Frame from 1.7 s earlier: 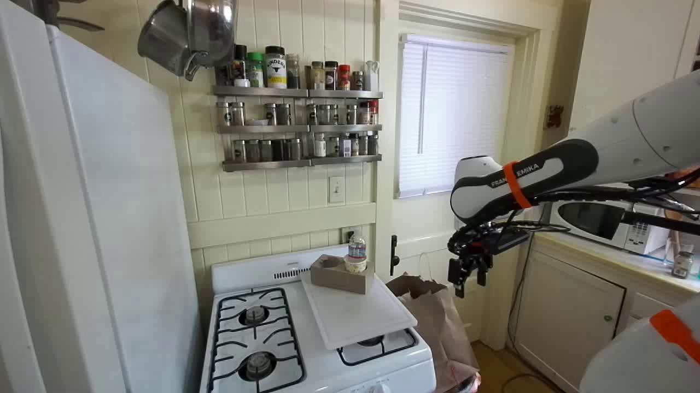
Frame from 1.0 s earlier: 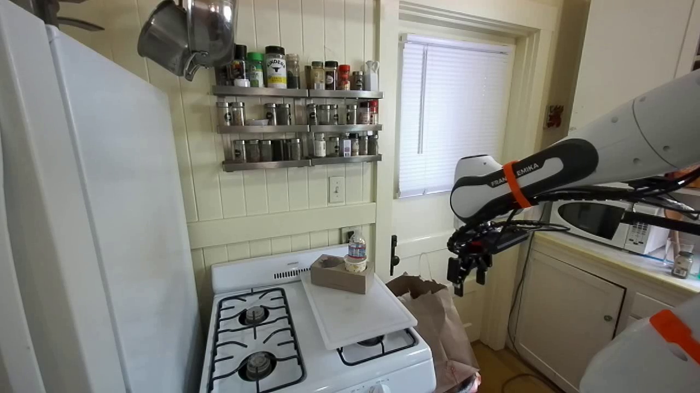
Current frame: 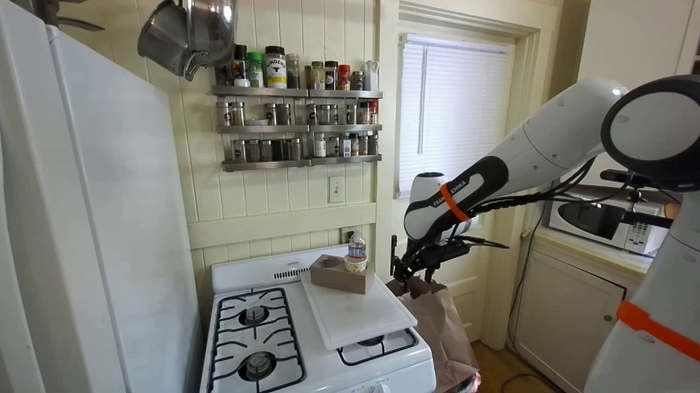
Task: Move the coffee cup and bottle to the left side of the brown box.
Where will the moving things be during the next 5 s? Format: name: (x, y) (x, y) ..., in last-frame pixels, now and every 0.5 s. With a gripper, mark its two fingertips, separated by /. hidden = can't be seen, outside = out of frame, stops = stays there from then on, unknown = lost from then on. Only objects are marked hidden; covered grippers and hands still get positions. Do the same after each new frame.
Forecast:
gripper: (427, 282)/(405, 291) (428, 287)/(403, 293) (407, 283)/(381, 281) (387, 279)/(361, 276) (378, 273)/(353, 269) (375, 266)/(351, 262) (375, 266)/(352, 259) (370, 271)/(351, 263) (362, 269)/(355, 267) (363, 268)/(362, 268) (366, 266)/(366, 266)

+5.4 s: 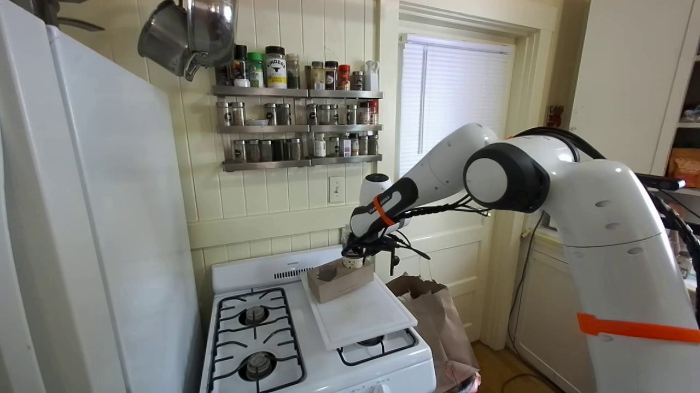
brown cardboard box: (340, 278) (333, 274) (331, 271) (340, 272) (345, 279) (343, 277) (342, 269) (343, 260) (347, 269) stops
patterned paper coffee cup: (352, 263) (346, 258) (343, 253) (352, 252) (356, 260) (353, 260) (351, 249) (350, 239) (351, 237) (348, 241) (337, 251)
clear plastic water bottle: (350, 247) (344, 241) (342, 235) (349, 235) (353, 245) (349, 244) (348, 231) (348, 220) (348, 220) (345, 222) (335, 234)
gripper: (363, 261)/(363, 261) (356, 253)/(355, 253) (354, 248)/(354, 248) (363, 245)/(362, 245) (367, 256)/(366, 256) (362, 254)/(362, 254) (362, 240)/(362, 240) (361, 230)/(360, 230) (363, 228)/(362, 228) (359, 231)/(358, 231) (348, 242)/(348, 242)

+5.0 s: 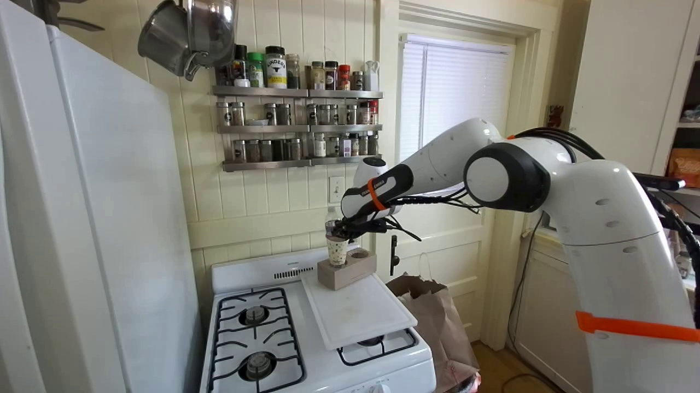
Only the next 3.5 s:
patterned paper coffee cup: (337, 251) (333, 254) (338, 257) (340, 264) stops
clear plastic water bottle: (335, 234) (330, 235) (333, 238) (336, 247) stops
gripper: (348, 242)/(348, 242) (343, 245)/(342, 245) (348, 248)/(347, 248) (350, 252)/(350, 252) (356, 249)/(343, 250) (362, 246)/(339, 246) (369, 254)/(345, 255) (376, 253)/(352, 256)

